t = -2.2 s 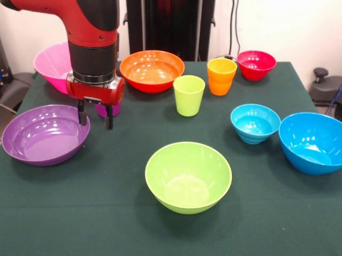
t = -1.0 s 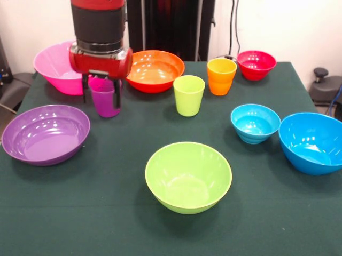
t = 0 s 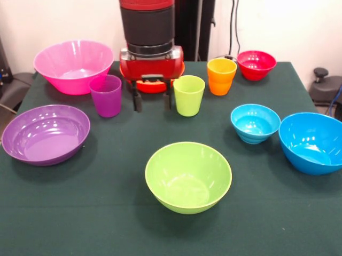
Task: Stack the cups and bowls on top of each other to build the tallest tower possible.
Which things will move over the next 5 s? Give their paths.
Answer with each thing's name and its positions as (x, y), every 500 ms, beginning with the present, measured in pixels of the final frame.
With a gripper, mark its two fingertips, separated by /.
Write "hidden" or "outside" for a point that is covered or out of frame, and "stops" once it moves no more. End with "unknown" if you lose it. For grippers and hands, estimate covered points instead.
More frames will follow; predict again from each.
gripper: (168, 111)/(146, 112) (187, 114)/(166, 115) (196, 115)/(176, 116) (179, 117)/(159, 118) (165, 117)/(146, 116) (167, 124)/(148, 122) (169, 133)/(149, 131) (168, 136)/(148, 134) (173, 134)/(153, 133) (171, 134)/(150, 134) (173, 130)/(151, 132)

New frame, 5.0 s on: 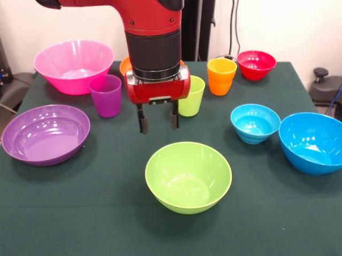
gripper: (173, 130)/(151, 132) (180, 117)/(159, 123) (194, 105)/(174, 112) (233, 106)/(215, 116) (257, 114)/(239, 125) (258, 121)/(238, 132) (256, 132)/(234, 143) (246, 138)/(222, 149) (236, 139)/(212, 148) (243, 131)/(220, 138) (240, 125)/(213, 126)

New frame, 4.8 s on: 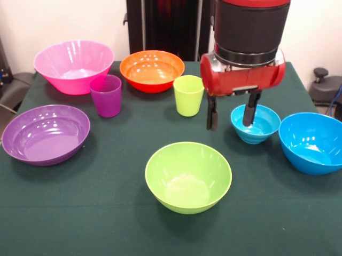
gripper: (245, 126)/(219, 130) (224, 126)/(197, 123) (192, 125)/(165, 120) (189, 125)/(163, 119) (199, 126)/(173, 121) (204, 137)/(180, 133) (210, 144)/(186, 140) (217, 146)/(194, 143) (237, 144)/(213, 142) (265, 145)/(240, 144) (287, 161)/(261, 161)

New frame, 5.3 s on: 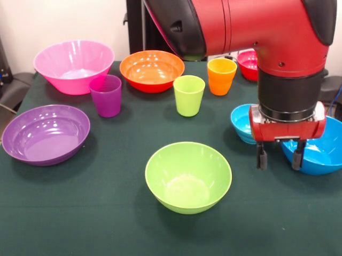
gripper: (293, 168)/(267, 169) (294, 164)/(268, 165) (289, 157)/(262, 159) (286, 156)/(259, 157) (285, 162)/(256, 165) (271, 187)/(243, 192) (237, 201)/(211, 207) (211, 194)/(185, 199) (203, 160)/(177, 165) (203, 146)/(177, 152) (198, 154)/(174, 160)

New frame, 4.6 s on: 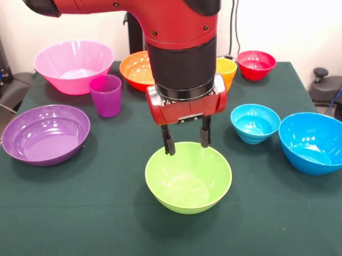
gripper: (203, 146)/(177, 152) (198, 154)/(174, 160) (184, 158)/(160, 164) (181, 159)/(158, 165) (181, 159)/(158, 166) (178, 159)/(155, 165) (176, 159)/(153, 165) (167, 158)/(143, 163) (146, 163)/(121, 168) (127, 157)/(102, 160) (122, 149)/(97, 151)

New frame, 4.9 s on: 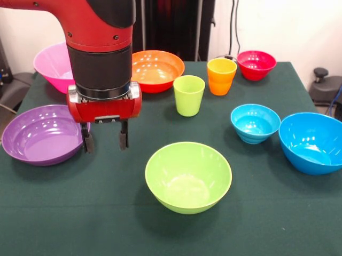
gripper: (122, 149)/(97, 151) (120, 141)/(96, 143) (120, 133)/(97, 135) (124, 131)/(101, 133) (139, 129)/(115, 131) (155, 122)/(133, 125) (159, 121)/(136, 124) (162, 121)/(140, 124) (172, 121)/(150, 125) (176, 123)/(154, 126) (176, 129)/(153, 133)

